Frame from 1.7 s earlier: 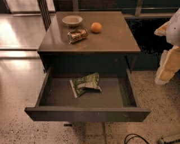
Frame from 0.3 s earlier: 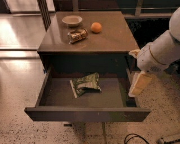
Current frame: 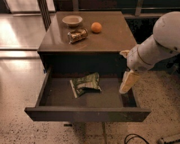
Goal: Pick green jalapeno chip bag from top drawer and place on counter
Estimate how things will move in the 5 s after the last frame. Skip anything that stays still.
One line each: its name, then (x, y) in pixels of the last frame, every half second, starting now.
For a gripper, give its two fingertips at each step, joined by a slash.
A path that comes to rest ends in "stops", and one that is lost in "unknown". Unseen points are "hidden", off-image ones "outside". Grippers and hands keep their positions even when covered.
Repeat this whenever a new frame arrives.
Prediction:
robot gripper: (120, 53)/(121, 93) (115, 55)/(117, 92) (106, 56)/(109, 91) (94, 59)/(101, 91) (86, 63)/(96, 94) (82, 67)/(94, 96) (81, 69)/(92, 97) (79, 72)/(89, 99) (80, 75)/(89, 102) (79, 79)/(85, 99) (79, 82)/(83, 96)

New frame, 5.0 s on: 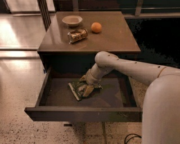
green jalapeno chip bag: (85, 87) (85, 87) (84, 82) (84, 75) (85, 66) (85, 58) (86, 52) (90, 43) (96, 35) (101, 34) (104, 36)
robot gripper: (79, 82)/(83, 96) (79, 83)/(83, 96) (78, 79)/(82, 91) (77, 74)/(82, 84) (77, 65)/(82, 75) (77, 56)/(83, 67) (77, 51)/(84, 62) (81, 41)/(88, 52) (88, 32)/(94, 43) (93, 31)/(99, 41) (96, 33)/(102, 42)

